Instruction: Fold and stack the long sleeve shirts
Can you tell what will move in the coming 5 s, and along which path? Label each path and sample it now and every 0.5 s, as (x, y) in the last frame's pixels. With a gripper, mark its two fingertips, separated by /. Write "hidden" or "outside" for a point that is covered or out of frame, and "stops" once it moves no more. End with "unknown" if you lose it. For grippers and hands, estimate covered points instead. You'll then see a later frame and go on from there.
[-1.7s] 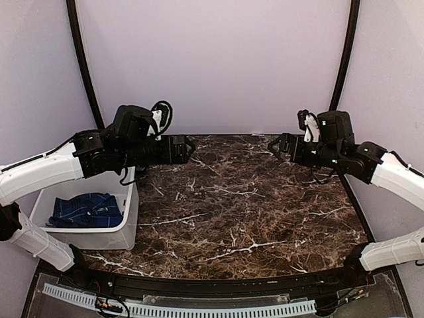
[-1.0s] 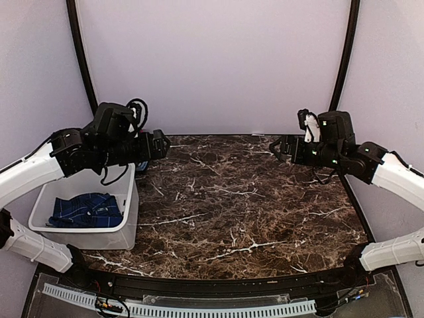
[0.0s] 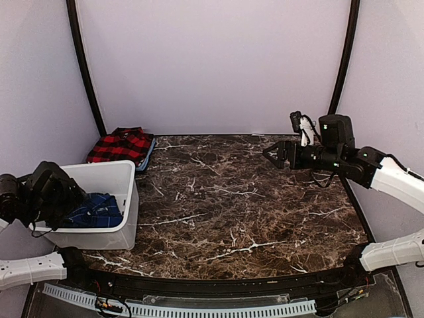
blue plaid shirt: (87, 212) (87, 212) (87, 212) (87, 212) (87, 212) (87, 200) (102, 158) (181, 124) (254, 157) (260, 192) (260, 192)
robot's left gripper: (66, 214)/(86, 193) (59, 208)/(80, 186) (46, 209)/(68, 188) (49, 217)/(69, 199) (55, 215)/(67, 205) (60, 203)/(60, 202) (81, 114)/(81, 114) (175, 36)/(175, 36) (223, 115)/(230, 110) (199, 171)/(213, 165) (201, 181)/(214, 175)
robot's right gripper: (263, 153)/(283, 153) (261, 154)/(280, 154) (258, 156)/(275, 156) (256, 159)/(274, 160) (257, 163)/(274, 164) (258, 163)/(275, 163) (259, 161)/(277, 161) (266, 133)/(285, 135) (295, 132)/(315, 137) (279, 191)/(299, 192) (275, 201)/(289, 204)

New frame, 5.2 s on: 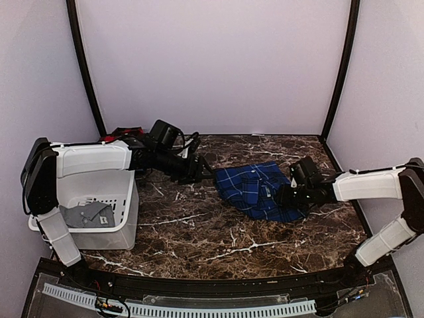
blue plaid shirt: (260, 192) (260, 191) (258, 183) (259, 185) (259, 185) (259, 185) (261, 186) (262, 186) (259, 195) (258, 202) (256, 203)
robot's left gripper: (201, 181)/(215, 176) (201, 181)/(214, 178) (206, 171)/(218, 167) (213, 179)/(226, 176) (233, 186)/(245, 185) (240, 202)/(248, 203) (242, 208)/(244, 209) (237, 212)/(238, 212) (225, 206)/(229, 207) (226, 198)/(235, 198) (228, 191)/(237, 190)
robot's right gripper: (275, 198)/(286, 201) (274, 178)/(274, 178) (256, 128)/(256, 128) (256, 136)/(264, 141) (265, 138)/(279, 146) (269, 169)/(284, 174) (271, 180)/(284, 183) (280, 189)/(280, 189) (273, 236)/(273, 236) (265, 202)/(280, 203) (246, 190)/(261, 191)

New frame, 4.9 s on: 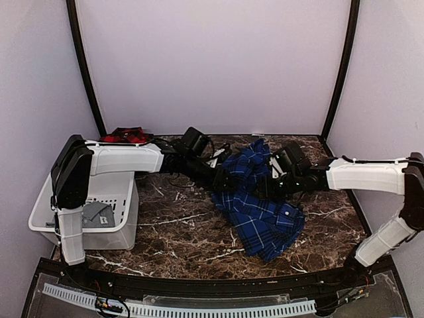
blue plaid shirt: (256, 202) (256, 205) (254, 205) (251, 203) (250, 202) (250, 202) (250, 202) (250, 202) (246, 197) (240, 194) (238, 193)
robot's left gripper: (228, 190)/(237, 190) (224, 207)/(231, 206) (215, 220)/(221, 220) (207, 220)/(212, 220) (218, 199)/(225, 200) (231, 200)/(242, 201) (226, 198)/(238, 199) (238, 205)/(241, 205) (205, 147)/(206, 147) (174, 132)/(175, 131) (174, 113)/(175, 113)
robot's right gripper: (252, 193)/(267, 194) (236, 178)/(241, 178) (217, 143)/(218, 143) (212, 144)/(228, 145) (237, 160)/(255, 160) (259, 179)/(278, 179) (263, 180)/(283, 181) (263, 179)/(283, 180) (262, 184)/(281, 184) (256, 205)/(274, 202) (267, 228)/(287, 224)

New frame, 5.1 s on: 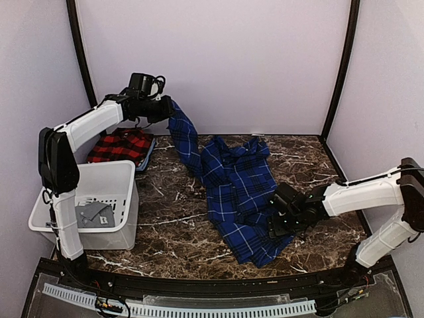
blue plaid shirt: (238, 192) (239, 191) (239, 189) (240, 187) (240, 178) (240, 168) (239, 169) (239, 175) stops
robot's left gripper: (176, 113)/(176, 112) (179, 115)/(180, 115) (182, 122)/(183, 122) (166, 108)/(167, 108) (144, 92)/(144, 92) (120, 82)/(121, 82) (154, 97)/(155, 96) (178, 136)/(187, 133) (181, 141)/(199, 139) (172, 135)/(194, 135) (162, 125)/(184, 123)
robot's right gripper: (269, 230)/(288, 226) (270, 222)/(286, 220) (272, 211)/(272, 211) (312, 136)/(312, 136) (343, 86)/(343, 86) (354, 76)/(354, 76) (329, 93)/(330, 93) (293, 132)/(306, 134) (268, 174)/(285, 174) (257, 207)/(269, 205) (256, 210)/(256, 210)

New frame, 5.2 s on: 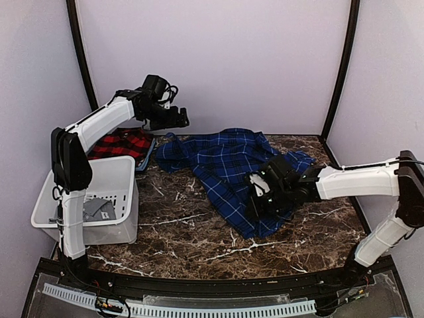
blue plaid shirt: (238, 176) (237, 178) (237, 178) (237, 178) (237, 179) (234, 181) (224, 188) (224, 188) (224, 188) (222, 197) (222, 201)
robot's left gripper: (168, 127)/(190, 124) (175, 141)/(196, 137) (179, 174)/(197, 171) (196, 223)/(212, 220) (208, 229)/(220, 225) (208, 234)/(208, 234) (183, 246)/(183, 246) (181, 247)/(181, 247) (178, 247)/(178, 247) (160, 242)/(160, 242) (146, 244)/(152, 245)
robot's right gripper: (244, 215)/(244, 215) (176, 235)/(176, 235) (207, 216)/(215, 213) (253, 201)/(262, 199) (256, 227)/(264, 223) (250, 218)/(259, 214) (255, 219)/(267, 214) (250, 228)/(263, 219) (268, 222)/(268, 222) (299, 217)/(299, 217) (297, 237)/(310, 240)

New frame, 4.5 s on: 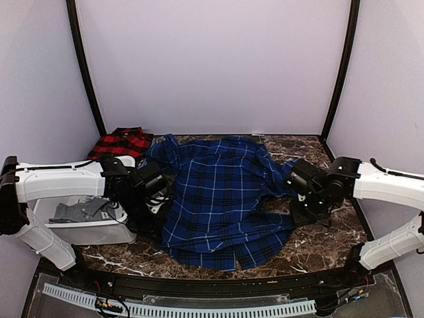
blue plaid shirt: (222, 197) (222, 201) (221, 205) (222, 206) (223, 206) (234, 204) (235, 203) (235, 203) (234, 197) (232, 190) (231, 189)
robot's left gripper: (159, 242)/(159, 243) (145, 244)/(152, 246) (162, 211)/(174, 213) (204, 208)/(215, 207) (209, 215)/(220, 214) (209, 216)/(220, 215) (213, 216)/(223, 216) (208, 199)/(217, 197) (207, 192)/(216, 189) (203, 181)/(211, 178) (204, 182)/(212, 179)
robot's right gripper: (299, 221)/(299, 221) (296, 235)/(311, 238) (286, 188)/(302, 195) (277, 178)/(283, 182) (283, 185)/(288, 189) (295, 167)/(300, 171) (287, 158)/(297, 163) (265, 177)/(276, 181) (263, 180)/(273, 184) (272, 172)/(286, 176) (286, 208)/(301, 213)

